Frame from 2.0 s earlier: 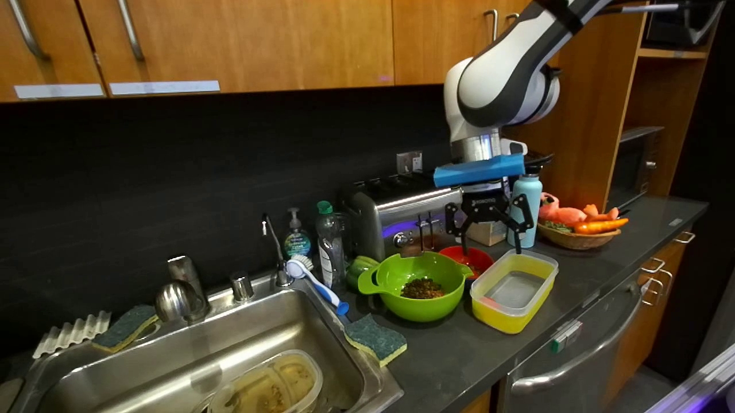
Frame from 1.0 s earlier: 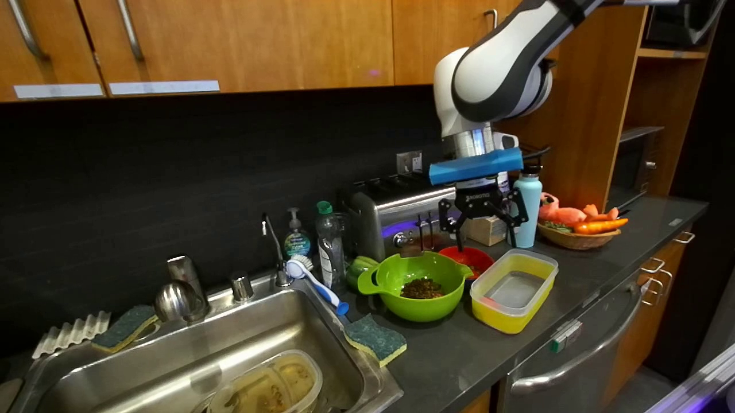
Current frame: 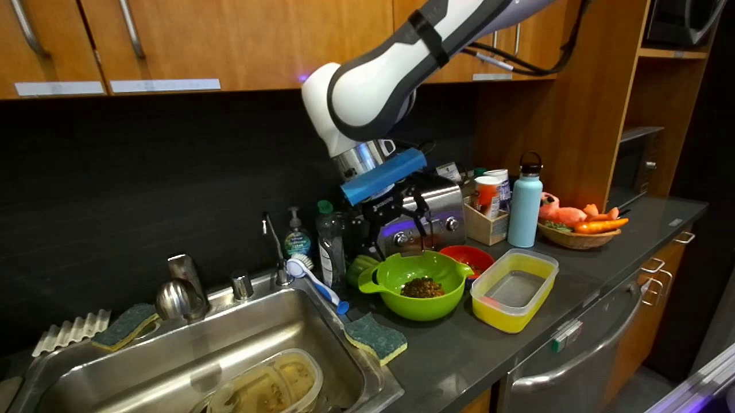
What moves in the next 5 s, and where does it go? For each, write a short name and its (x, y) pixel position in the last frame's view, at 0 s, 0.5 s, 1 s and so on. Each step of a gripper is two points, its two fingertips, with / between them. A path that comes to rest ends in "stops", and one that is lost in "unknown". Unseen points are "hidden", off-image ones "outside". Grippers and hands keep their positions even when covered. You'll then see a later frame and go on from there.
gripper: (424, 236)/(387, 257) (385, 247)/(352, 274) (361, 261)/(333, 288) (351, 283)/(325, 310) (356, 286)/(330, 313) stops

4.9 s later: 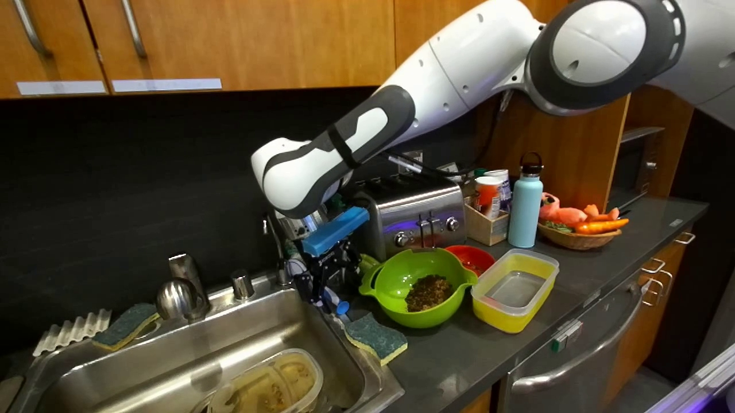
blue and white dish brush: (315, 285) (315, 285) (315, 285) (315, 286) (315, 287) (316, 287) (316, 285) (311, 279) (303, 268) (294, 255) (290, 251)
clear dish soap bottle with green cap: (331, 249) (329, 250) (327, 251) (326, 253) (325, 254) (325, 255) (325, 255) (323, 257) (321, 260) stops
gripper: (358, 285)/(330, 310) (355, 286)/(328, 312) (346, 280)/(321, 306) (346, 284)/(322, 310) (342, 292)/(325, 311) (338, 297)/(330, 306) (338, 296)/(330, 305) (331, 290)/(323, 299) (326, 282)/(318, 292) (315, 265)/(306, 273) (311, 259)/(301, 268)

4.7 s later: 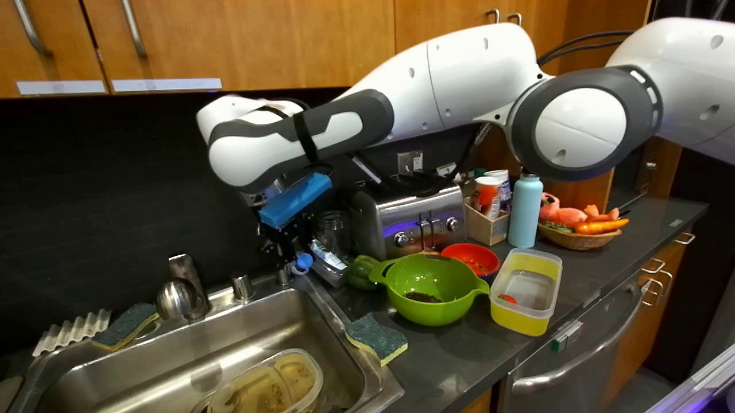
blue and white dish brush: (291, 251) (289, 251) (293, 269) (301, 336) (312, 353) stops
gripper: (312, 259)/(303, 268) (311, 259)/(302, 268) (315, 278)/(305, 288) (309, 305)/(299, 316) (307, 299)/(295, 311) (317, 288)/(292, 312) (339, 294)/(308, 323) (346, 293)/(316, 323) (359, 271)/(332, 302) (363, 263)/(334, 294) (369, 256)/(338, 286)

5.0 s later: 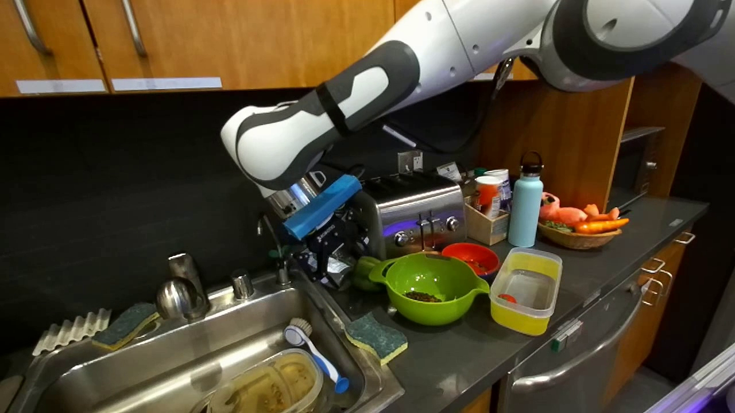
gripper: (369, 256)/(338, 286) (388, 258)/(356, 287) (419, 258)/(383, 286) (429, 259)/(386, 280) (429, 261)/(384, 269) (425, 267)/(381, 271) (414, 278)/(370, 284) (401, 285)/(359, 294) (397, 290)/(355, 301) (385, 300)/(343, 313) (375, 308)/(334, 323)

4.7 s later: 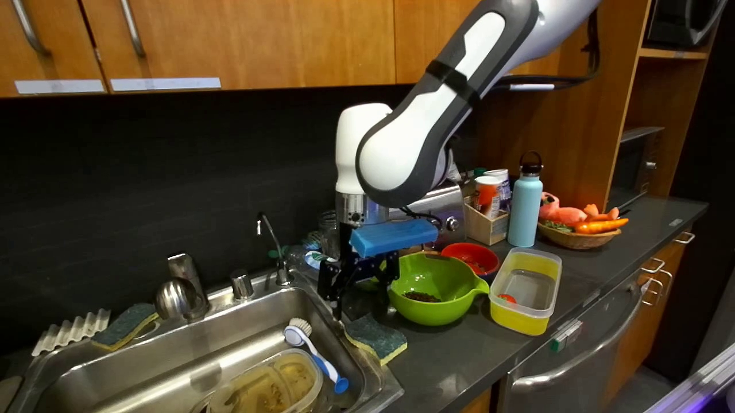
gripper: (380, 303)/(339, 317) (370, 314)/(330, 329) (362, 321)/(323, 338) (352, 334)/(313, 349) (354, 347)/(314, 362) (359, 347)/(319, 362) (373, 319)/(333, 340) (382, 318)/(342, 339) (390, 320)/(350, 341) (396, 328)/(354, 348) (406, 337)/(363, 358)

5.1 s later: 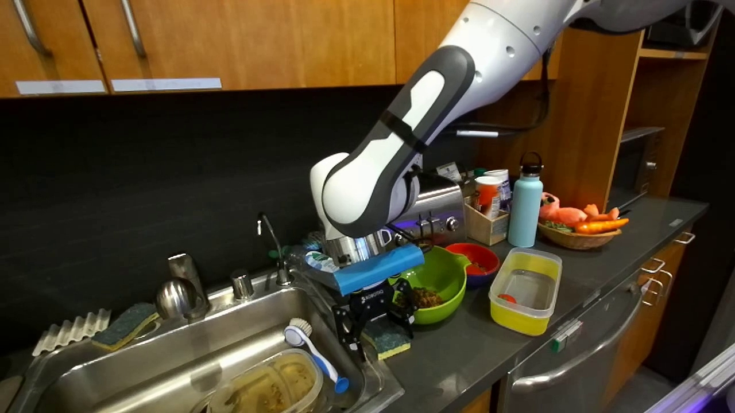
gripper: (408, 337)/(365, 358) (413, 321)/(372, 343) (419, 302)/(378, 324) (441, 287)/(398, 307) (456, 281)/(411, 295) stops

